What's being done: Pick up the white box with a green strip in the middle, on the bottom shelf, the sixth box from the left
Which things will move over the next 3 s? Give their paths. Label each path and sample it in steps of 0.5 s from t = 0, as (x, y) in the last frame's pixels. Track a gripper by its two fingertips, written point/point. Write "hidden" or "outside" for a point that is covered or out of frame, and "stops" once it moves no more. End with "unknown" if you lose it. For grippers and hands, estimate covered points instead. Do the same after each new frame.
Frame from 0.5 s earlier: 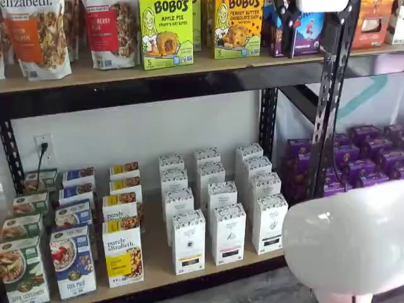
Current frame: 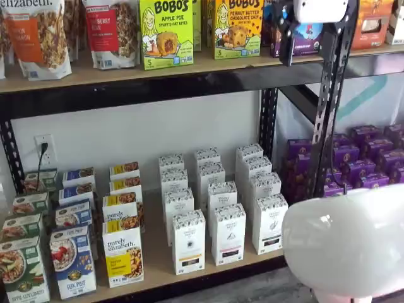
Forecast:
white robot gripper with black fingers: (287, 65)/(329, 62) (282, 102)/(321, 99) (278, 138)/(313, 136) (272, 173)/(304, 171) (264, 206)/(291, 203) (258, 213)/(284, 210) (251, 219)/(278, 216)

